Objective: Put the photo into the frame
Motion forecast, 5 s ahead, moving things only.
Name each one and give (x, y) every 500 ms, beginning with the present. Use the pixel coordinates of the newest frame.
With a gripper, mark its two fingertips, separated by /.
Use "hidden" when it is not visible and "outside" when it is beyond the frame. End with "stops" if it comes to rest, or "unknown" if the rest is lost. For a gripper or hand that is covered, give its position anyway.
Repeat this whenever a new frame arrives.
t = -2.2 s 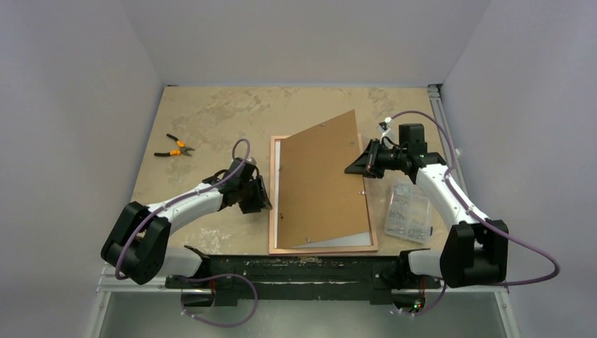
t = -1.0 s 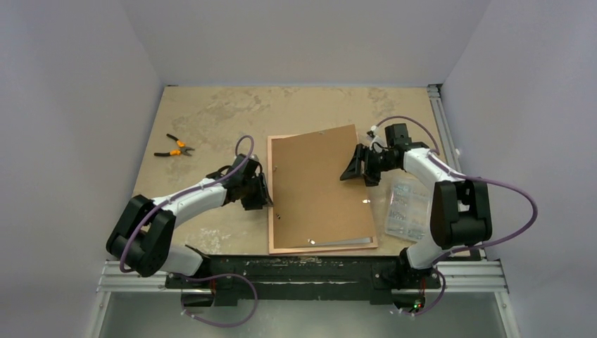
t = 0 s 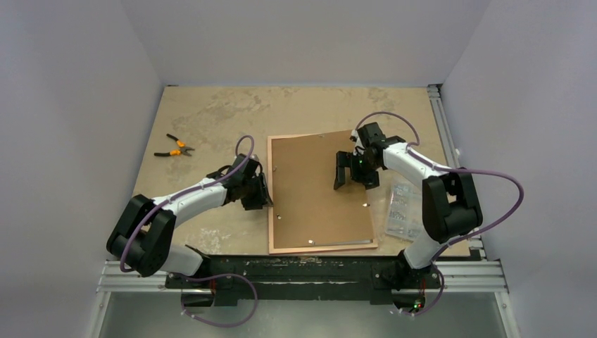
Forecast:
robot's right gripper: (336, 187)/(358, 190) (339, 189)/(363, 190) (343, 186)/(367, 187) (348, 202)/(368, 202) (351, 201)/(368, 201) (349, 203)/(365, 202) (352, 204)/(364, 203) (353, 206)/(364, 204) (347, 211)/(359, 209) (340, 221)/(351, 220) (340, 223)/(350, 222)

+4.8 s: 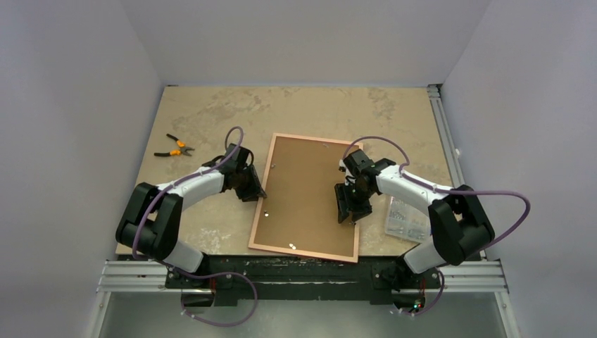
wooden picture frame: (310, 196) (310, 200) (309, 206) (309, 206) (309, 206) (301, 201) (296, 197) stops
brown backing board: (310, 196) (310, 200) (309, 206) (309, 206) (309, 206) (301, 201) (296, 197) stops
robot's left gripper: (259, 198)/(263, 196) (259, 198)/(263, 196) (258, 198)/(264, 196) (247, 200)/(264, 194) (264, 198)/(282, 199) (304, 211)/(318, 216) (333, 211)/(338, 213) (342, 223)/(342, 223) (336, 219)/(336, 220) (338, 225)/(338, 226) (337, 229)/(337, 229)
robot's right gripper: (340, 222)/(350, 221) (338, 230)/(349, 228) (332, 240)/(342, 240) (344, 203)/(354, 206) (354, 219)/(358, 220) (345, 209)/(348, 210) (342, 206)/(344, 207) stops

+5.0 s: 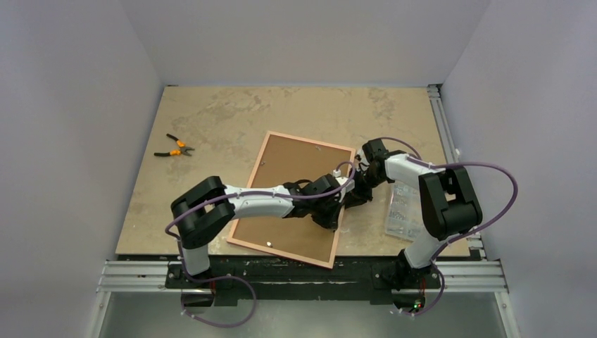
wooden picture frame: (296, 197) (296, 197) (296, 197) (298, 196) (304, 195) (308, 194) (310, 194) (312, 193) (312, 192) (306, 190) (300, 189)
brown backing board: (296, 197) (296, 197) (296, 197) (298, 196) (304, 195) (308, 194) (310, 194) (312, 193) (312, 192) (306, 190) (300, 189)
robot's left gripper: (337, 229)/(337, 229) (329, 246)/(331, 248) (307, 210)/(321, 213) (227, 200)/(252, 191) (252, 208)/(274, 202) (258, 213)/(279, 207) (256, 217)/(275, 212) (263, 217)/(264, 217) (257, 219)/(277, 216) (242, 222)/(264, 217) (242, 221)/(264, 217)
robot's right gripper: (341, 206)/(343, 207) (341, 206)/(343, 206) (339, 195)/(354, 199) (336, 204)/(356, 210) (329, 201)/(349, 206) (338, 201)/(359, 204) (342, 210)/(362, 212) (341, 209)/(361, 212) (340, 208)/(360, 211) (331, 205)/(351, 205) (337, 214)/(355, 211)

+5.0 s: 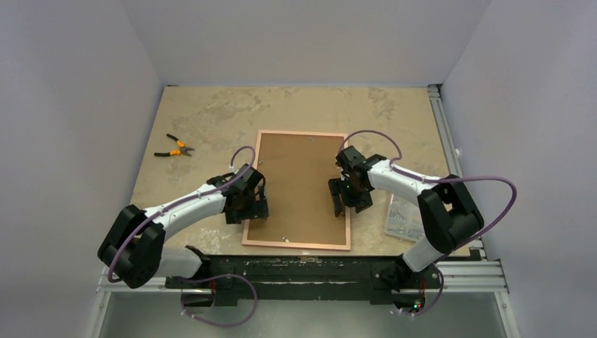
robot's left gripper: (242, 221)/(264, 217) (243, 221)/(265, 217) (242, 220)/(266, 215) (242, 204)/(264, 197) (257, 208)/(279, 203) (255, 211)/(277, 205) (252, 207)/(274, 200) (253, 207)/(274, 200) (251, 205)/(273, 198) (248, 179)/(270, 171) (249, 173)/(267, 168)
robot's right gripper: (338, 214)/(355, 211) (347, 216)/(347, 216) (330, 212)/(353, 210) (325, 185)/(348, 187) (332, 188)/(355, 188) (342, 201)/(366, 202) (334, 173)/(356, 176) (348, 167)/(351, 167) (344, 166)/(356, 167) (338, 166)/(359, 171) (335, 170)/(356, 175)

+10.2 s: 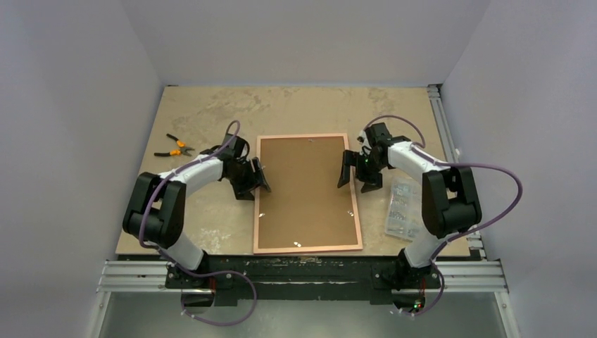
wooden picture frame: (306, 192) (316, 185) (312, 180) (312, 180) (313, 180) (313, 177) (309, 174) stops
brown backing board: (306, 192) (316, 185) (312, 180) (312, 180) (313, 180) (313, 177) (309, 174) stops
robot's left gripper: (256, 197)/(270, 190) (277, 160)/(290, 155) (260, 164)/(277, 161) (254, 221)/(269, 211) (264, 214)/(278, 203) (259, 201)/(272, 189) (243, 185)/(259, 175) (237, 201)/(254, 192) (239, 200)/(255, 191) (240, 199)/(256, 190) (240, 175)/(257, 167)
robot's right gripper: (340, 186)/(360, 191) (333, 215)/(355, 217) (311, 210)/(333, 209) (347, 157)/(369, 165) (363, 137)/(386, 144) (358, 157)/(378, 166) (353, 182)/(375, 189) (354, 173)/(374, 177) (369, 175)/(370, 175) (361, 174)/(371, 176) (352, 171)/(373, 175)

